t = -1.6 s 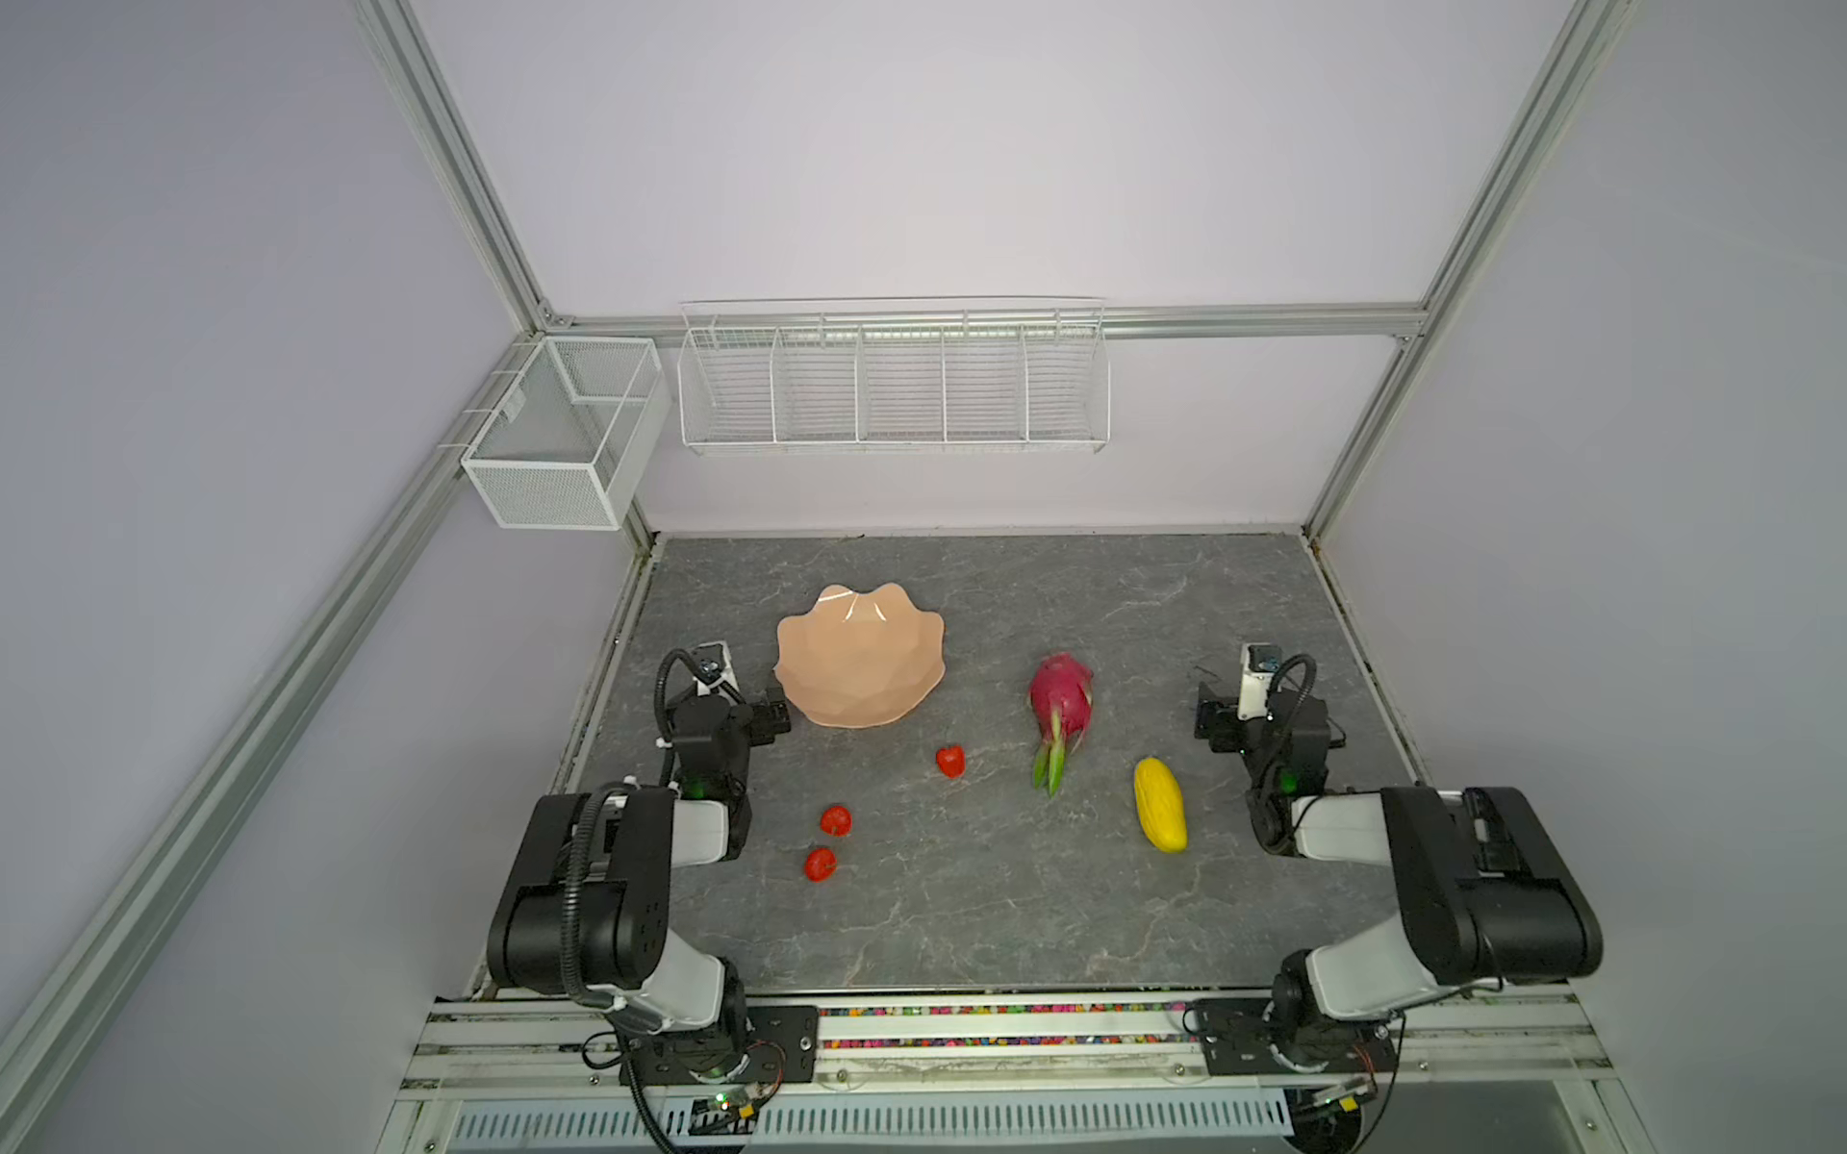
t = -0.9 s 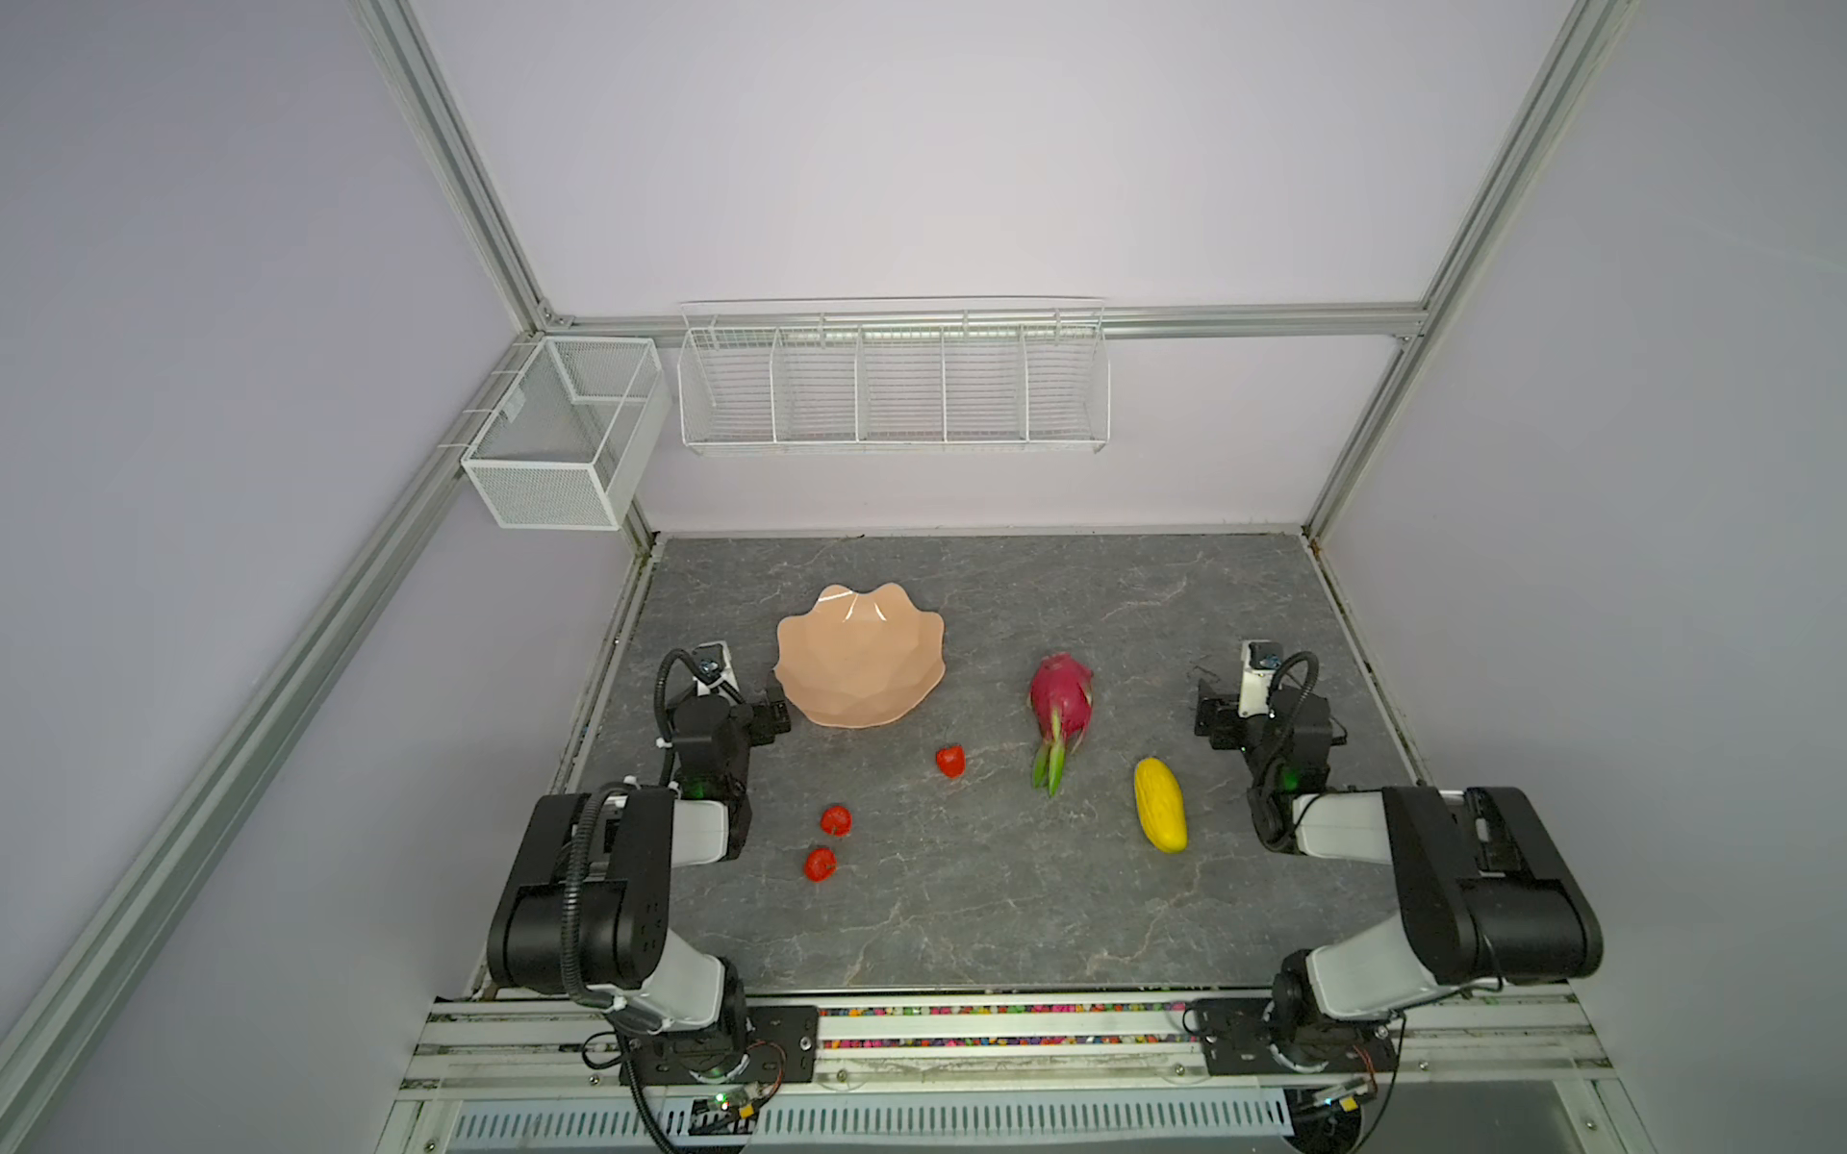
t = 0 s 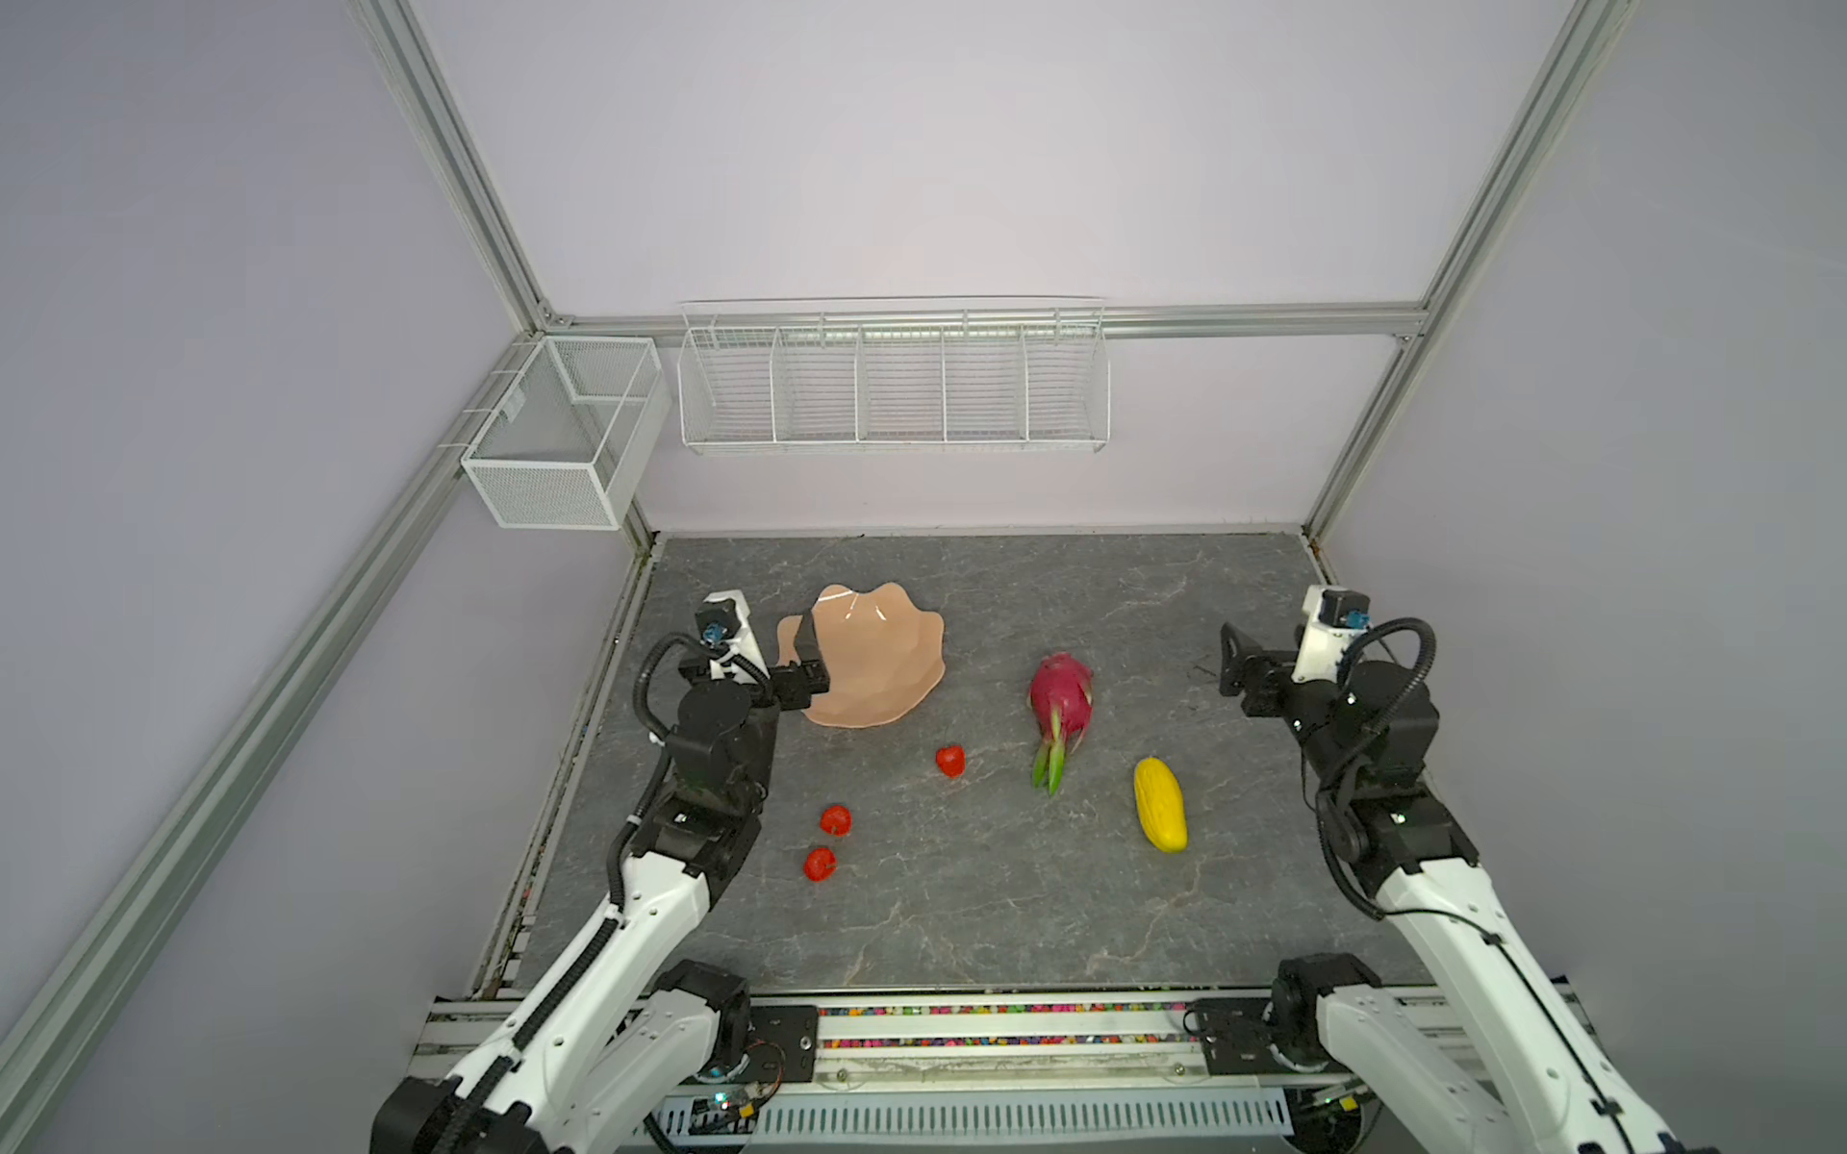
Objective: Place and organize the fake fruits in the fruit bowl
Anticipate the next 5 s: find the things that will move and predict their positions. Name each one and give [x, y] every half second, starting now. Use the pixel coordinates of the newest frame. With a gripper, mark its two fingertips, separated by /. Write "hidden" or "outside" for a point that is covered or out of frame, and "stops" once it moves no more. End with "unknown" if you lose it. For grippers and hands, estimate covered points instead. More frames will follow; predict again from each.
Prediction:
pink dragon fruit with green tip: [1059, 713] [1059, 713] [1059, 713] [1054, 712] [1046, 710] [987, 693] [915, 673] [869, 661] stops
robot's left gripper: [732, 625]/[811, 618] [955, 723]/[1023, 746] [1036, 673]/[1105, 689] [1031, 691]/[1097, 705] [1024, 699]/[1081, 712] [919, 620]/[981, 623] [843, 643]/[898, 642] [835, 657]/[891, 658] [830, 655]/[892, 656] [823, 635]/[890, 635] [877, 641]/[947, 647]
robot's right gripper: [1229, 632]/[1295, 634] [1149, 793]/[1194, 783] [1146, 821]/[1188, 811] [1147, 824]/[1189, 814] [1143, 822]/[1186, 813] [1078, 777]/[1116, 758] [968, 775]/[1007, 742] [968, 770]/[1009, 736] [971, 768]/[1014, 735] [980, 765]/[1023, 732] [1050, 765]/[1099, 748]

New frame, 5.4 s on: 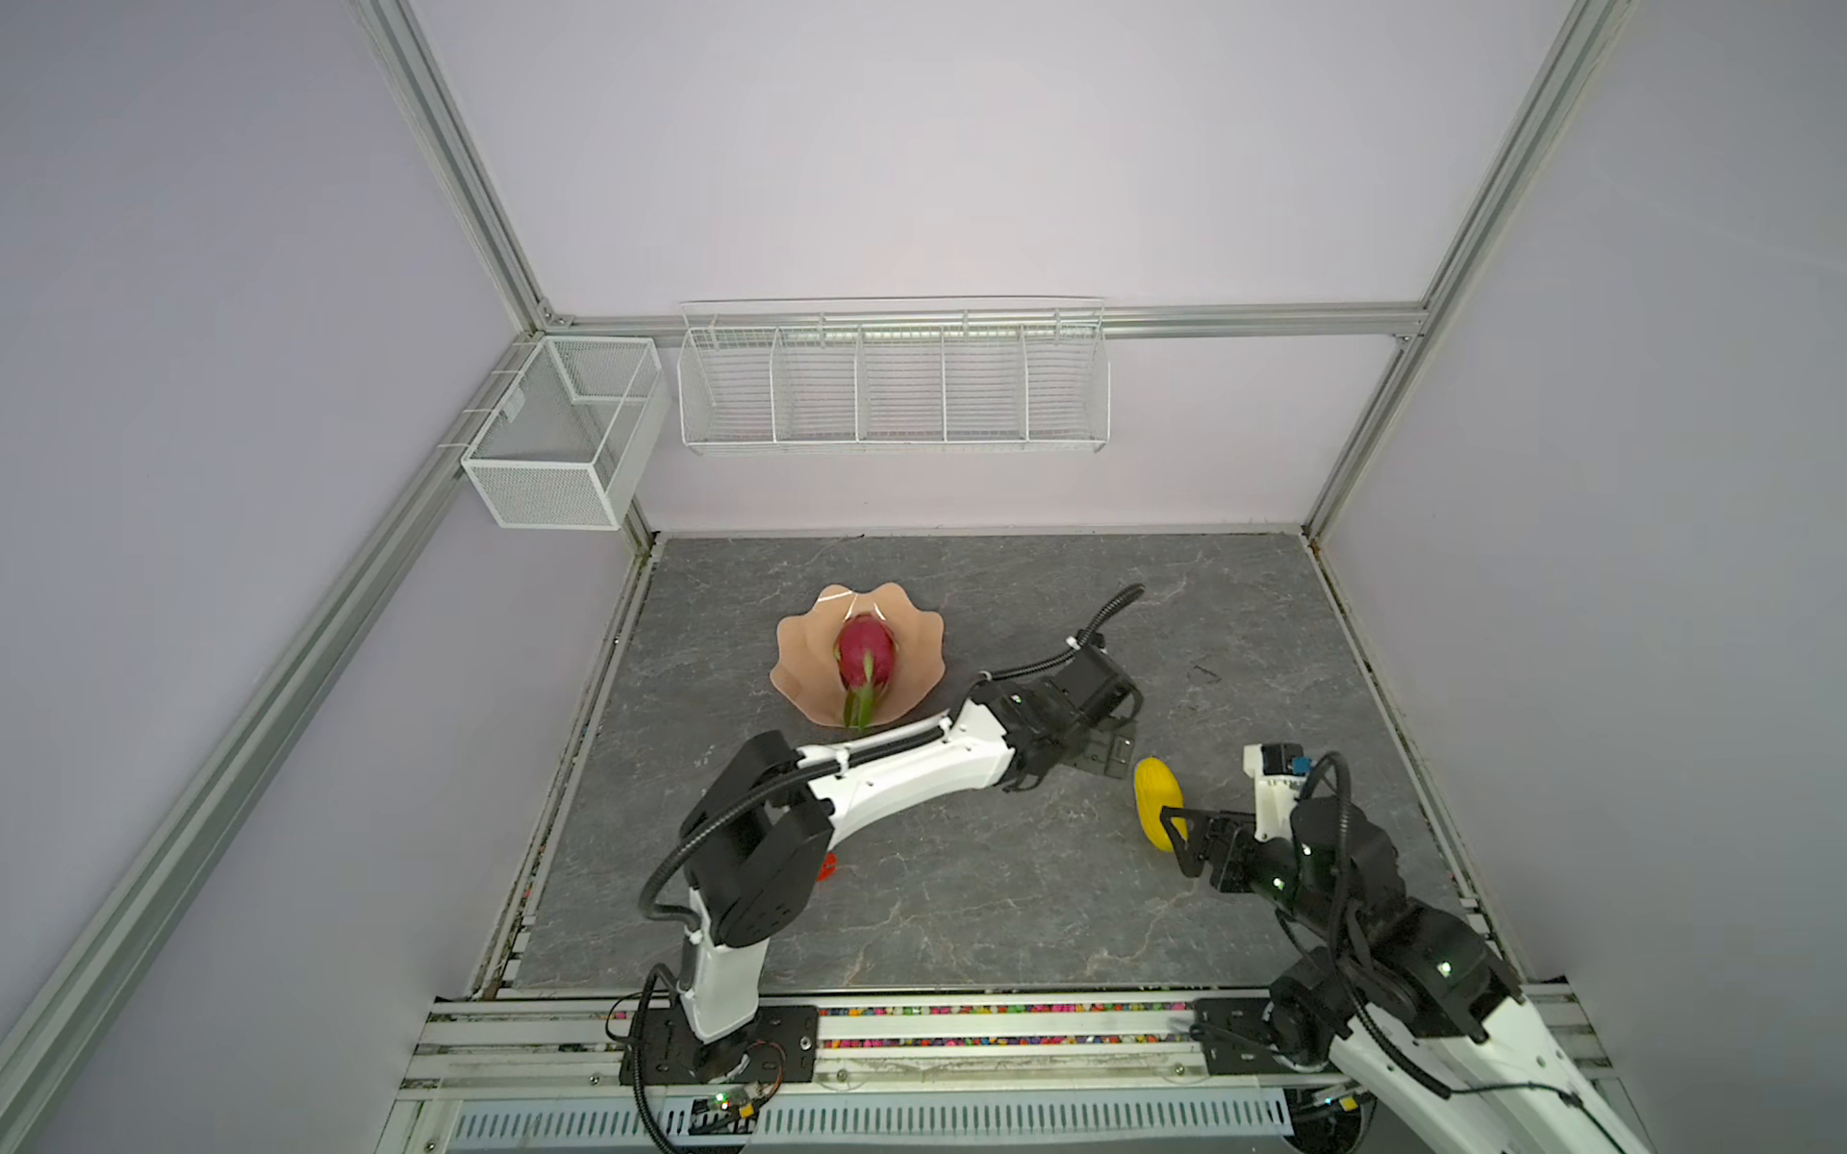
yellow mango: [1160, 802] [1160, 802] [1160, 808] [1049, 764] [937, 719] [825, 675] stops
robot's left gripper: [1051, 721]/[1123, 744] [1102, 785]/[1175, 805] [1127, 785]/[1193, 802] [1113, 791]/[1147, 799] [955, 667]/[989, 666] [800, 670]/[832, 664] [798, 671]/[830, 667] [797, 669]/[838, 665] [783, 653]/[828, 645] [803, 820]/[850, 812] [811, 829]/[857, 820]
robot's right gripper: [1165, 810]/[1216, 814] [1169, 838]/[1219, 847] [1169, 839]/[1219, 847] [1159, 836]/[1207, 843] [1091, 800]/[1136, 796] [997, 797]/[1040, 775] [1002, 793]/[1048, 770] [1003, 793]/[1048, 769] [1002, 791]/[1047, 767] [976, 873]/[1018, 836] [953, 893]/[996, 852]

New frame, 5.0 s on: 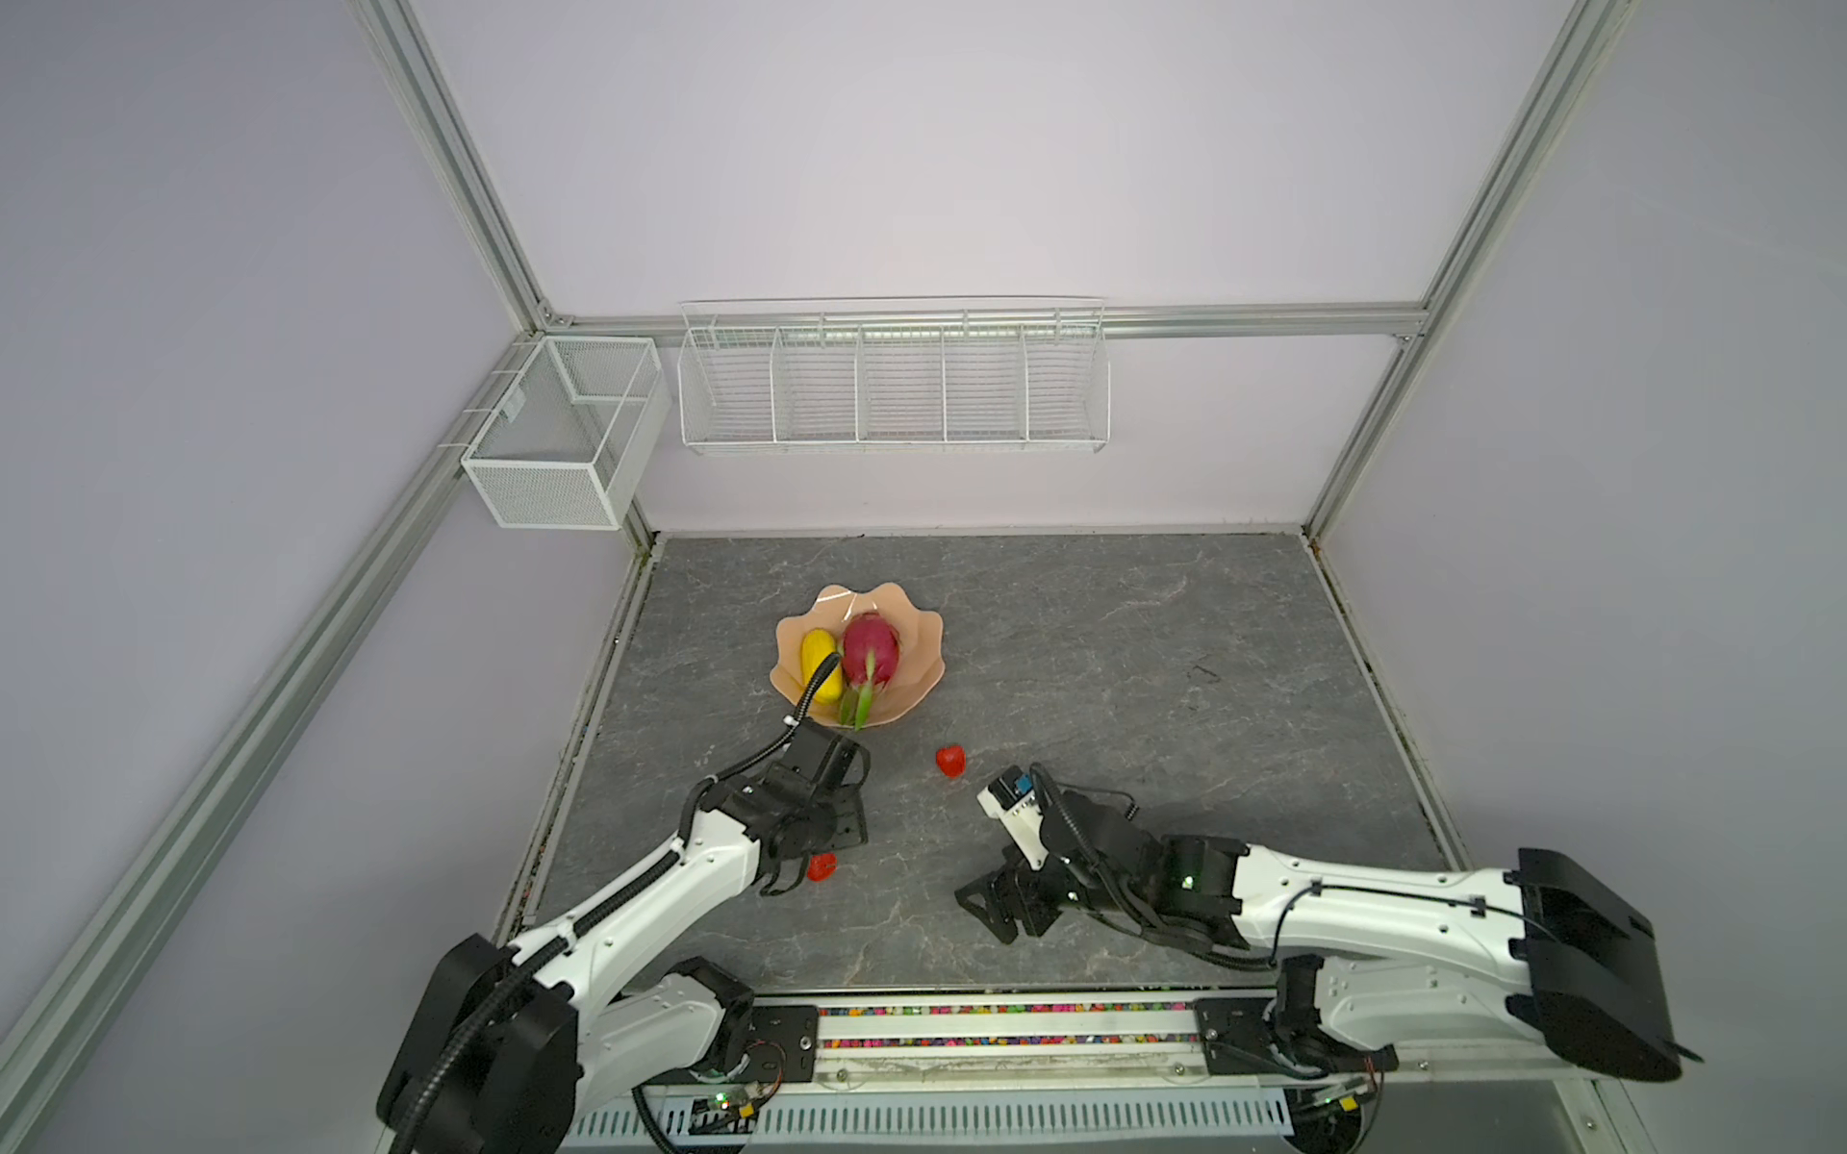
robot's left gripper: [811, 829]/[857, 820] [818, 827]/[859, 819] [827, 818]/[855, 813] [879, 706]/[906, 701] [924, 621]/[950, 622] [905, 638]/[933, 642] [900, 638]/[935, 643] [888, 648]/[926, 652] [913, 774]/[956, 779] [928, 773]/[970, 769] [934, 769]/[972, 763]
robot's right gripper: [953, 893]/[996, 852] [953, 889]/[996, 848] [953, 889]/[996, 848] [996, 819]/[1041, 791] [1023, 816]/[1069, 790] [1027, 816]/[1073, 790] [1030, 816]/[1076, 791] [1033, 824]/[1078, 796] [1050, 876]/[1094, 847] stops

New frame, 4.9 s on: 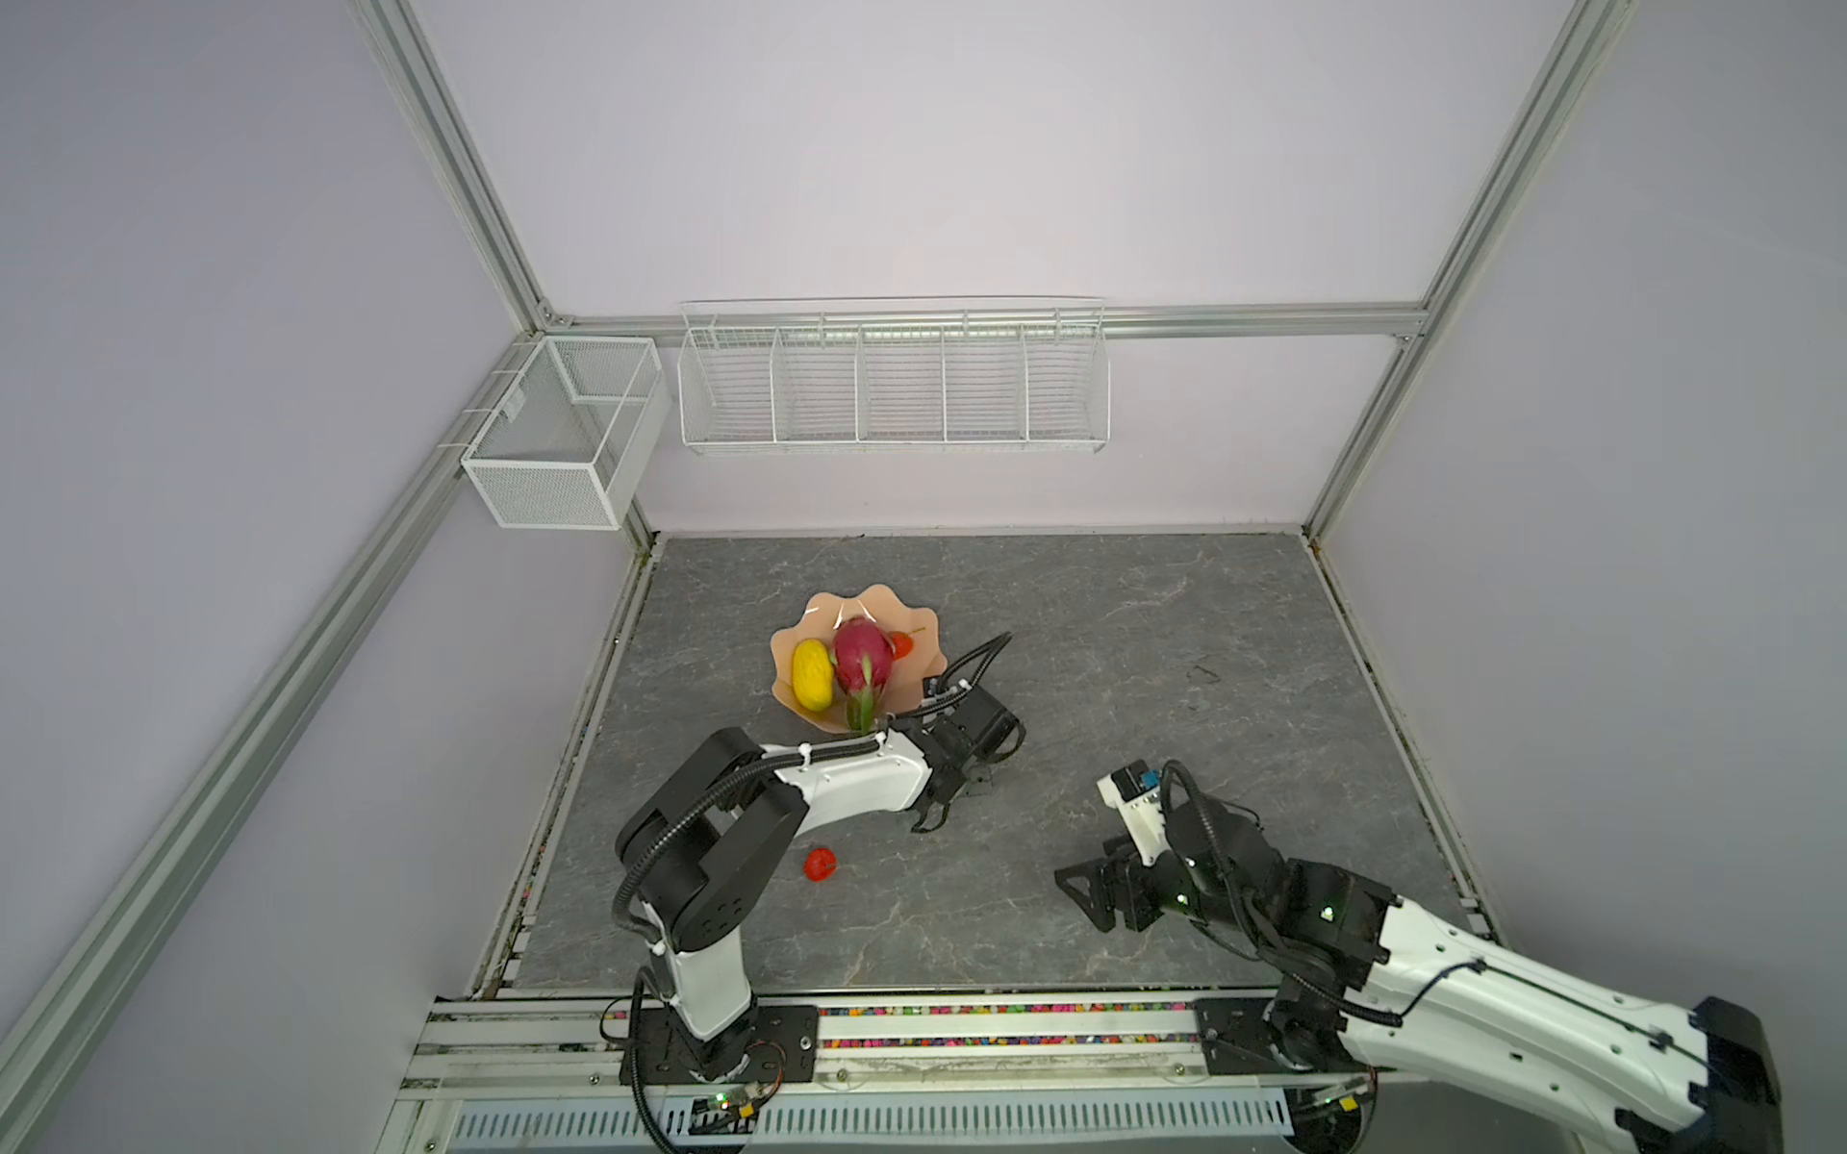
robot's left gripper: [934, 773]/[973, 768] [939, 761]/[971, 756] [939, 748]/[966, 746] [898, 662]/[923, 658] [898, 679]/[926, 678] [895, 674]/[931, 673] [827, 802]/[868, 796] [808, 850]/[852, 838] [806, 858]/[852, 846] [801, 876]/[840, 865] [810, 870]/[838, 862]
robot's right gripper: [1054, 873]/[1097, 845] [1054, 874]/[1098, 846] [1051, 874]/[1095, 846] [1010, 833]/[1052, 798] [1014, 833]/[1056, 798] [1015, 832]/[1057, 798] [1006, 875]/[1046, 837] [990, 891]/[1027, 849] [982, 893]/[1021, 852] stops

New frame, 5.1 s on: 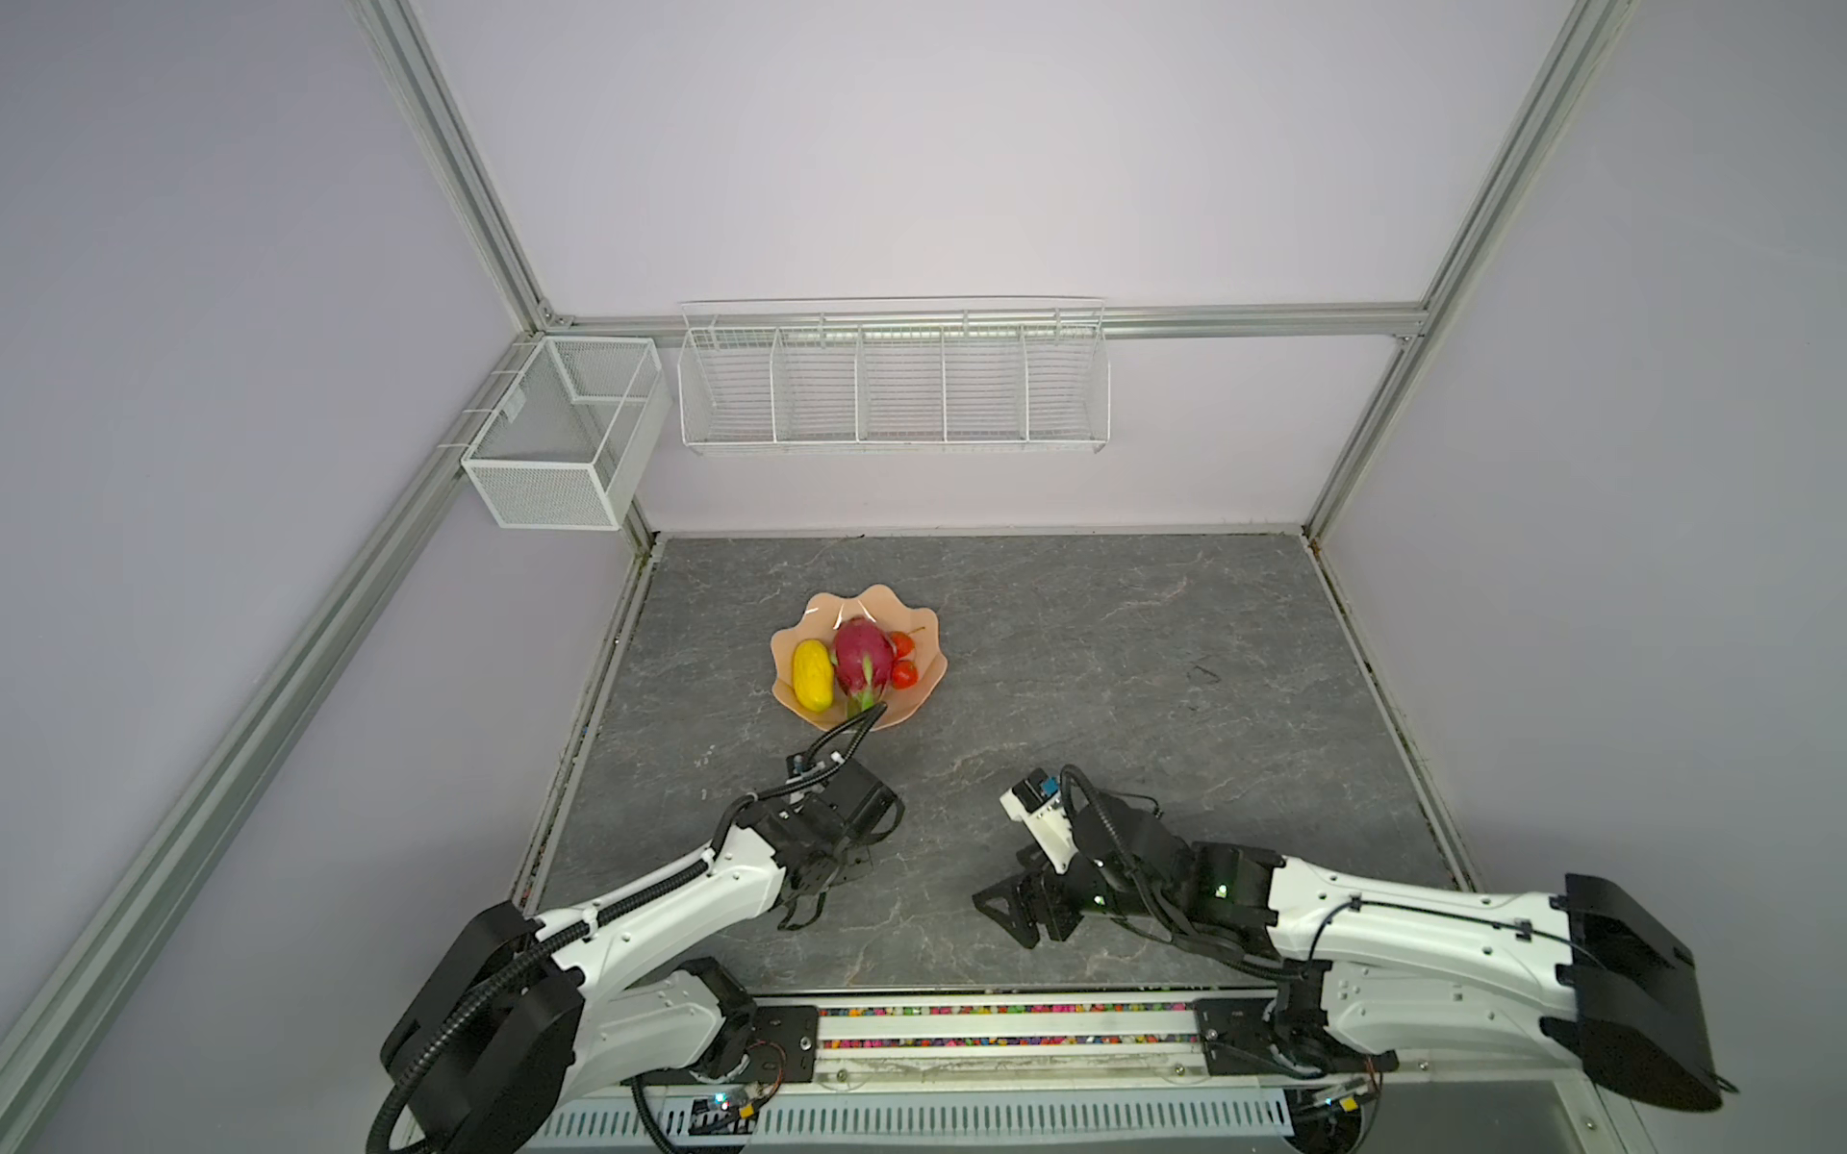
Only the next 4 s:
robot's left gripper: [815, 860]/[843, 852] [908, 698]/[935, 695] [892, 690]/[917, 689] [886, 691]/[921, 691] [848, 672]/[902, 668] [650, 772]/[728, 739] [678, 734]/[753, 714] [691, 709]/[764, 692] [693, 698]/[766, 681]
robot's right gripper: [971, 898]/[1010, 856] [1013, 813]/[1056, 783] [1043, 824]/[1086, 793] [1044, 825]/[1088, 795] [1066, 800]/[1113, 774] [1218, 742]/[1285, 752] [1227, 717]/[1294, 727] [1208, 691]/[1269, 695] [1208, 676]/[1270, 680]

